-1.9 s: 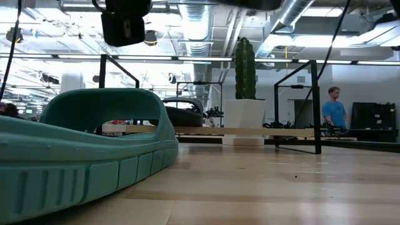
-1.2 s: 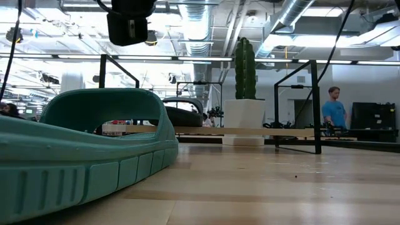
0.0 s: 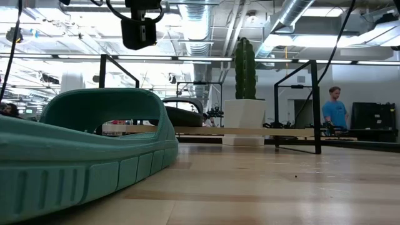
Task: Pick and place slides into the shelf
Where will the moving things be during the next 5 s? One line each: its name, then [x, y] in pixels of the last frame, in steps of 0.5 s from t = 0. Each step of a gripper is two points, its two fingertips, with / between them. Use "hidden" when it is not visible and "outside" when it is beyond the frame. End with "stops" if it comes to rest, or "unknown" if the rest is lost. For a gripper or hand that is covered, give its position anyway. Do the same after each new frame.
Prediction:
black slide sandal: hidden hidden [194, 6] [148, 19] [142, 24] [137, 29] [131, 51] [133, 67] [135, 76] [135, 79] [132, 80]
robot's left gripper: outside outside outside [135, 25]/[136, 21] [138, 23]/[139, 20] [126, 23]/[128, 19] [113, 52]/[115, 48] [118, 69]/[120, 66] [122, 75]/[127, 69] [122, 81]/[130, 72] [118, 85]/[130, 72]

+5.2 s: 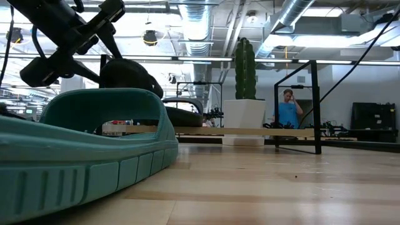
black slide sandal: [131, 79] [132, 86] [132, 92] [137, 92] [136, 95] [137, 96] [138, 99] [139, 102] [139, 103] [137, 104] [137, 106]
black slide sandal: [177, 114] [179, 114] [181, 114] [183, 115] [184, 115] [185, 115] stops
robot's left gripper: [115, 87]/[130, 72] [97, 100]/[116, 86] [104, 106]/[121, 95] [112, 97]/[128, 85] [103, 101]/[120, 91] [122, 95]/[137, 84] [116, 106]/[133, 96] [118, 106]/[134, 96] [119, 106]/[137, 95] [114, 108]/[132, 96] [111, 111]/[129, 101]

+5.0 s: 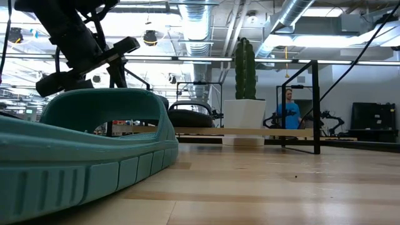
robot's left gripper: [111, 111]/[129, 101] [106, 113]/[125, 104] [104, 72]/[119, 57] outside outside outside outside outside outside outside outside

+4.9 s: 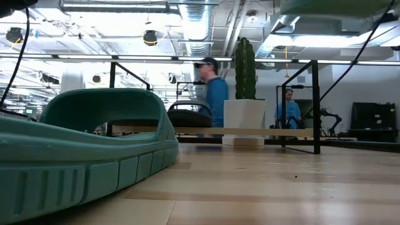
green slide sandal: [334, 2] [266, 34] [246, 70] [252, 95] [244, 106] [232, 104] [229, 111] stops
robot's right gripper: outside [267, 18]/[267, 18] [238, 59]/[238, 59] [249, 82]/[249, 82] [241, 99]/[241, 99] [229, 93]/[229, 93] [229, 89]/[227, 99] [237, 94]/[235, 105] [212, 41]/[210, 54] outside [171, 6]/[175, 29]

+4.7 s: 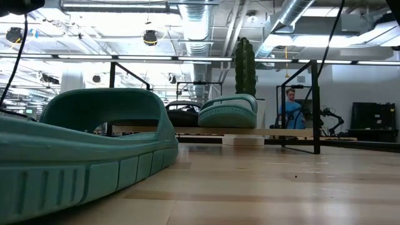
green slide sandal: [81, 153] [81, 153] [81, 153] [81, 153] [81, 153] [81, 153] [93, 153] [93, 154] [93, 154] [97, 101] [123, 52]
robot's left gripper: outside outside outside outside [82, 63]/[56, 45] [85, 72]/[57, 56] [104, 102]/[87, 97] [120, 103]/[111, 100] [123, 123]/[112, 126] [121, 113]/[121, 113] [151, 35]/[151, 35]
robot's right gripper: outside outside/[184, 37] [253, 11]/[259, 25] outside outside outside outside outside outside outside outside

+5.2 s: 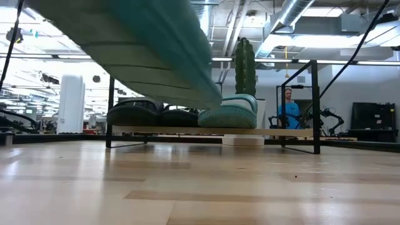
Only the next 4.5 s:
green slide sandal: [138, 44] hidden hidden hidden hidden hidden hidden hidden hidden [196, 5]
robot's left gripper: [142, 23]/[142, 23] outside outside outside outside outside outside outside outside outside

